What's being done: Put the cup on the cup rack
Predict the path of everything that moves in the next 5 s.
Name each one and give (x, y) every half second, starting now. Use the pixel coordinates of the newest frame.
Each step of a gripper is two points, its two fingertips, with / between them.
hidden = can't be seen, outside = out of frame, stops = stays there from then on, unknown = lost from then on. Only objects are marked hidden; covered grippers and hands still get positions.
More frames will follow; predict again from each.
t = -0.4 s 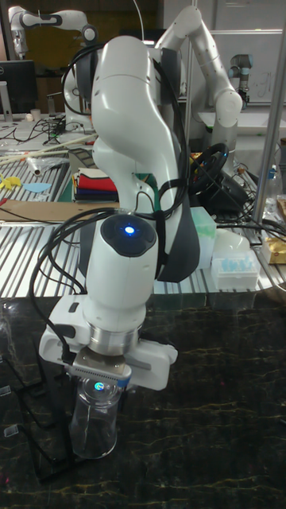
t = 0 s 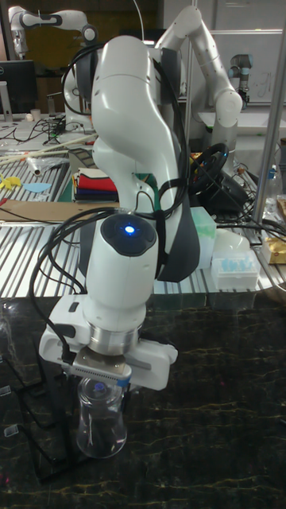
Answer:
white robot gripper with black fingers: (70, 398)/(124, 411) (71, 388)/(125, 401) (72, 378)/(127, 391) (75, 369)/(129, 383) (86, 357)/(140, 370) (97, 346)/(151, 357) (104, 336)/(158, 345) (106, 329)/(160, 335) (107, 323)/(159, 326) (111, 317)/(162, 318) (117, 310)/(167, 312)

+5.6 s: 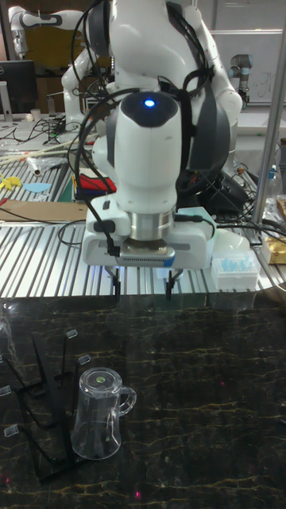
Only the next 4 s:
white robot gripper with black fingers: (118, 300)/(168, 300) (119, 296)/(170, 297) (121, 292)/(172, 294) stops

